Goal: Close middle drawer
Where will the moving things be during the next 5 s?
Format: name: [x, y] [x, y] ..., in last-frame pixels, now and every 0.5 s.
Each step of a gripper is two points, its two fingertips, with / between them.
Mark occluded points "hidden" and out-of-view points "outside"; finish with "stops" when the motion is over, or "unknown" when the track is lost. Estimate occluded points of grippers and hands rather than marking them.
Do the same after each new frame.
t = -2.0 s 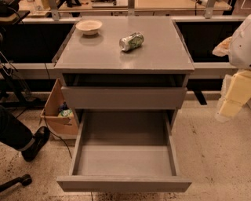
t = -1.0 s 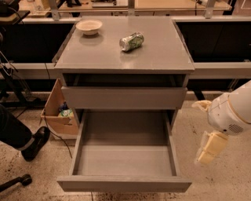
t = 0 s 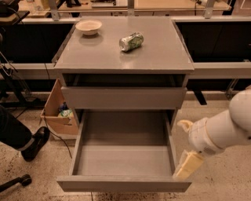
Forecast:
gray drawer: [124, 151] [124, 151] [124, 151] [124, 151] [124, 151] [124, 151] [124, 151] [124, 150] [124, 146] [124, 139] [124, 136]
robot gripper: [178, 123]/[177, 179] [167, 135]/[162, 186] [156, 146]/[150, 194] [148, 153]/[143, 199] [147, 152]/[139, 196] [149, 149]/[137, 191] [148, 149]/[135, 189] [143, 147]/[132, 185] [138, 151]/[130, 177] [135, 142]/[129, 164] [134, 132]/[127, 158]

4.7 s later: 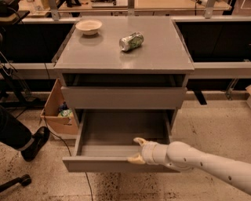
gray drawer: [124, 137] [124, 136] [124, 135] [124, 135] [124, 134] [124, 131] [124, 123] stops
robot gripper: [134, 139]/[128, 159] [134, 128]/[126, 157] [134, 117]/[124, 155] [132, 126]/[122, 163] [128, 132]/[121, 161] [125, 136]/[121, 153] [124, 137]/[123, 139] [124, 134]/[123, 136] [124, 138]/[123, 140] [125, 142]/[125, 144] [129, 144]/[127, 146]

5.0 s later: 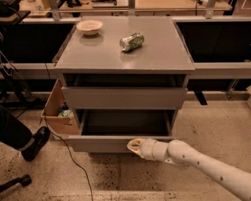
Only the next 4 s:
gray drawer: [124, 121] [124, 121] [124, 119] [125, 115] [125, 113] [125, 111] [125, 110] stops
robot gripper: [129, 144]/[127, 146] [132, 144]/[131, 146] [133, 142]/[132, 144] [131, 138]/[130, 140] [128, 134]/[127, 136] [127, 131]/[126, 133] [125, 129]/[124, 132] [121, 128]/[120, 130] [120, 128]/[119, 130]

